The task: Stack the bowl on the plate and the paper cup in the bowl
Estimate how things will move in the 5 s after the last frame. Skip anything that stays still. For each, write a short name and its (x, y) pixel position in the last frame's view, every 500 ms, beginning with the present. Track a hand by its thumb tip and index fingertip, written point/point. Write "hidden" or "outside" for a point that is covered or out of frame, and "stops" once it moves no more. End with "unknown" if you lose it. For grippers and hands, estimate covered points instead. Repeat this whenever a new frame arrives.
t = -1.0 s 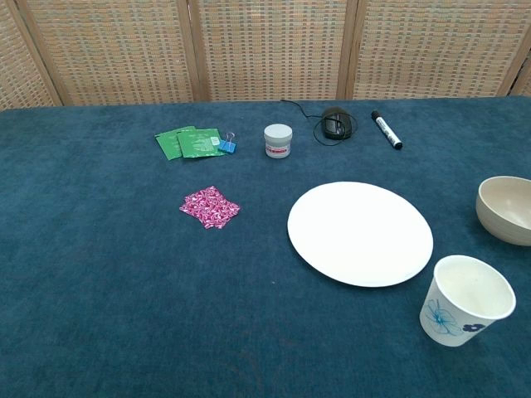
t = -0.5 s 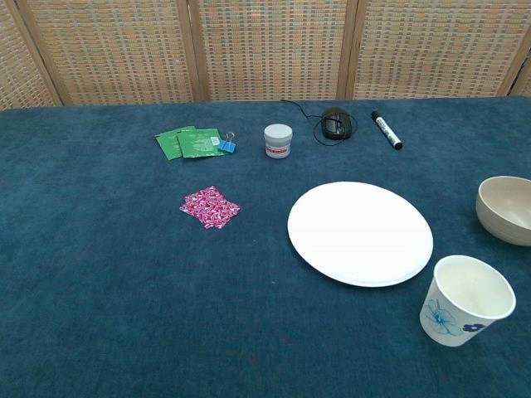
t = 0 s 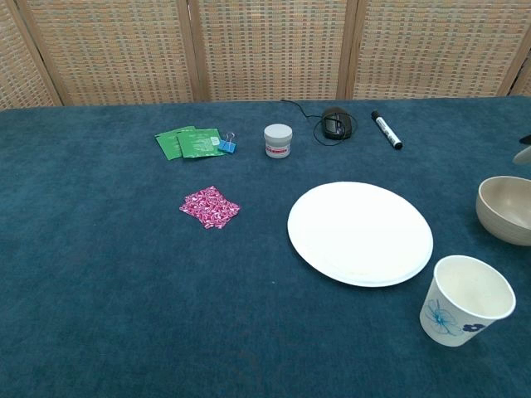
beige bowl: (514, 211) (514, 211) (504, 197) (463, 163) (402, 143) (357, 174) (366, 199) (373, 206) stops
five-fingered robot hand: (529, 228)/(514, 161) (529, 237)/(513, 204) (524, 226)/(515, 212) (494, 190)/(490, 179) (434, 167)/(429, 158) (394, 193)/(388, 185) (411, 220)/(377, 192) (460, 236)/(379, 179) (513, 267)/(430, 216) (529, 319)/(461, 279) (529, 325)/(463, 302)

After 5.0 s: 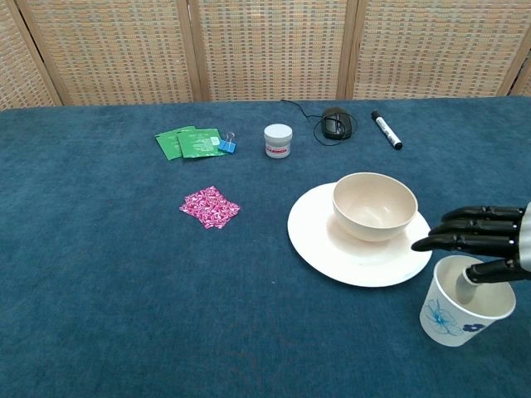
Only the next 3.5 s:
floral paper cup: (466, 299) (457, 301) (414, 201) (387, 176) (381, 177) (386, 198) (377, 200) (377, 200)
five-fingered robot hand: (529, 325)/(463, 302) (497, 299)/(486, 301) (448, 189)/(437, 184) (413, 164)/(403, 157) (403, 168)/(394, 161) (417, 189)/(392, 180) (426, 208)/(380, 191) (491, 200)/(434, 111)

